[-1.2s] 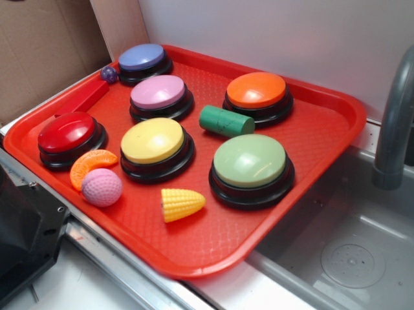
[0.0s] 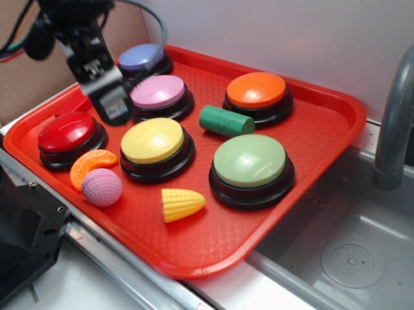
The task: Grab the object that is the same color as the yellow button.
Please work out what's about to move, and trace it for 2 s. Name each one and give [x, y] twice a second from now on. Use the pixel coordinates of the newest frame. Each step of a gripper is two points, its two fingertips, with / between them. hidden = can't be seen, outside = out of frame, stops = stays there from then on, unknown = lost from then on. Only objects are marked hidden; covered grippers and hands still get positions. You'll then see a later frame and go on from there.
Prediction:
robot's right gripper: [111, 87]/[125, 112] [167, 151]/[181, 184] [183, 191]/[197, 233] [183, 205]/[199, 245] [174, 207]/[187, 237]

